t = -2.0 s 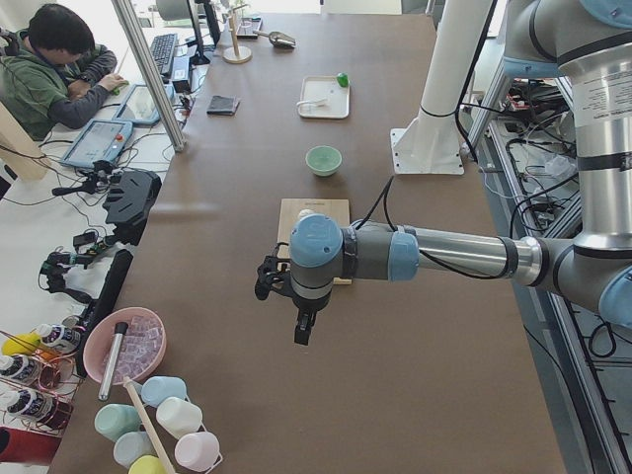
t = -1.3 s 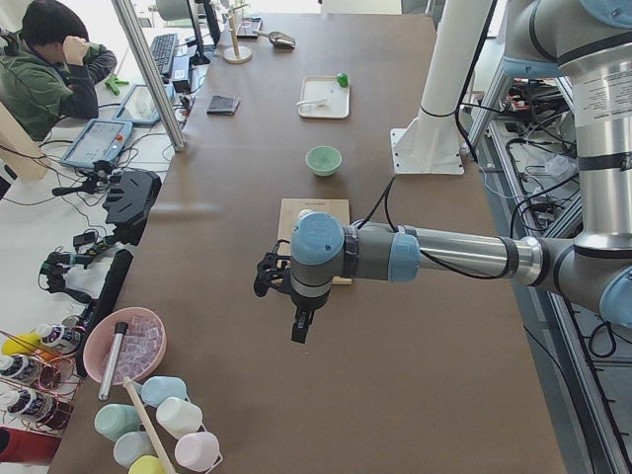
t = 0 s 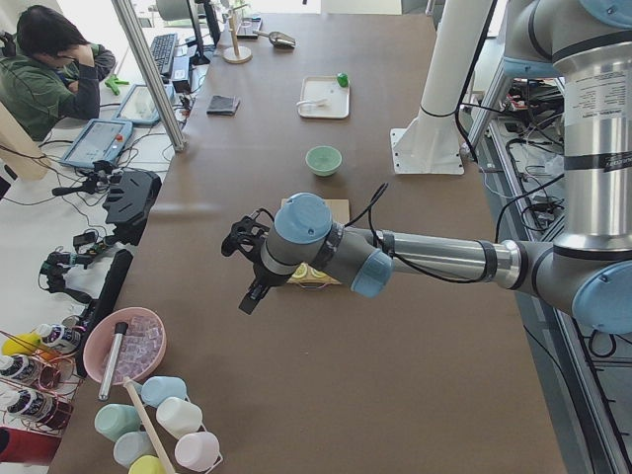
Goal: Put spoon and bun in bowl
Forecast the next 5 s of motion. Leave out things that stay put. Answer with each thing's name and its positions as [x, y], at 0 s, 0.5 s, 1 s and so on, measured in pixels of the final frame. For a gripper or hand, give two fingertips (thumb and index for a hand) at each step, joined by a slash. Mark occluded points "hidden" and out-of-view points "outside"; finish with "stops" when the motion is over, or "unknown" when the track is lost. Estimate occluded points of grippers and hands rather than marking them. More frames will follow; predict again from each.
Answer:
white spoon: [314, 103] [314, 103] [314, 103] [314, 103] [314, 103] [314, 103] [311, 105] [309, 110] [316, 132] [323, 152] [323, 156]
robot's left gripper: [249, 309]/[271, 279] [251, 280]/[269, 251] [264, 254]/[280, 227] stops
robot's right gripper: outside [295, 23]/[293, 15] [297, 64]/[296, 54] [309, 94]/[306, 82] [313, 104]/[310, 93] [312, 104]/[310, 98] [310, 104]/[309, 102] [306, 109]/[306, 107] [313, 125]/[315, 123] [315, 148]/[318, 146] [316, 152]/[320, 149]

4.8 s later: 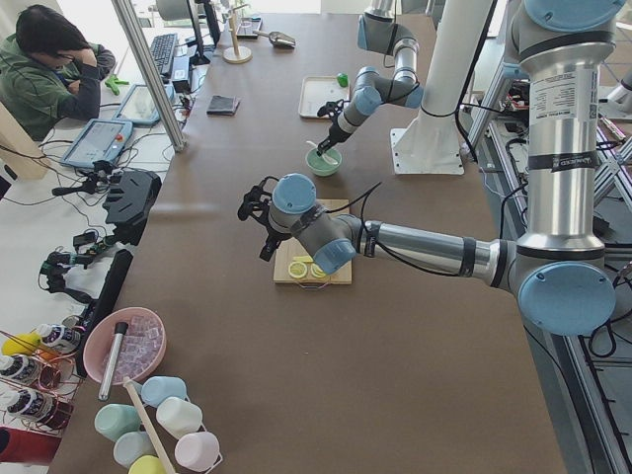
white bun: hidden hidden hidden [307, 217] [306, 210] [305, 196] [305, 180] [315, 151] [321, 156] [324, 165] [324, 165]
robot's left gripper: [268, 253]/[283, 227] [267, 251]/[282, 225] [271, 234]/[284, 209] [289, 219]/[299, 199] [300, 229]/[309, 213] [303, 215]/[306, 208] [303, 176]/[304, 172] [315, 148]/[316, 145] [312, 156]/[319, 136] [306, 160]/[313, 141] [280, 188]/[292, 169]
robot's right gripper: [317, 152]/[320, 150] [309, 148]/[319, 141] [294, 115]/[304, 105] [286, 79]/[289, 68] [285, 66]/[285, 55] [285, 65]/[285, 55] [284, 65]/[285, 55] [285, 66]/[286, 56] [285, 66]/[286, 56] [285, 57]/[285, 47] [295, 26]/[291, 16]

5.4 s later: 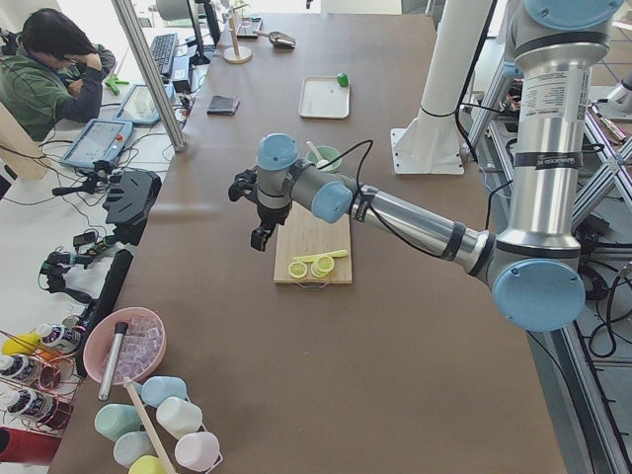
hand on the left: [80, 55]/[68, 56] [81, 56]/[69, 57] [82, 56]/[70, 57] [83, 57]/[71, 58] [83, 57]/[71, 59] [83, 58]/[72, 60] [84, 59]/[72, 60] [81, 58]/[71, 57] [72, 53]/[69, 47] [64, 48]/[66, 37] [60, 45]/[61, 32]
robot's left gripper: [263, 243]/[281, 220] [284, 323]/[298, 291] [307, 364]/[316, 328] [306, 358]/[316, 322] [304, 345]/[315, 310] [310, 333]/[318, 298] [311, 335]/[319, 300] stops
robot's right gripper: [307, 7]/outside [312, 0]/outside [315, 1]/outside [319, 5]/outside [320, 6]/outside [320, 7]/outside [320, 8]/[317, 0] [321, 10]/[317, 3] stops

